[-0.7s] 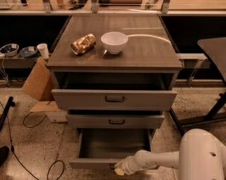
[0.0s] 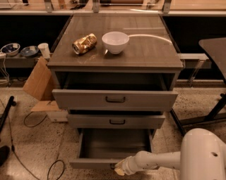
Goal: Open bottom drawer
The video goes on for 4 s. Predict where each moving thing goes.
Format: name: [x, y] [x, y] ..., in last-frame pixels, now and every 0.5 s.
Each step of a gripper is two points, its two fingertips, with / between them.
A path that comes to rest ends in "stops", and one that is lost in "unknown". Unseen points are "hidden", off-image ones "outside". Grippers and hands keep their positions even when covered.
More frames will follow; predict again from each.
robot gripper: [115, 166]/[114, 170] [120, 167]/[119, 174] [125, 168]/[123, 178] [130, 170]/[129, 179] [134, 172]/[133, 179] [136, 166]/[134, 179] [137, 161]/[136, 179] [138, 157]/[137, 179] [139, 153]/[138, 178]

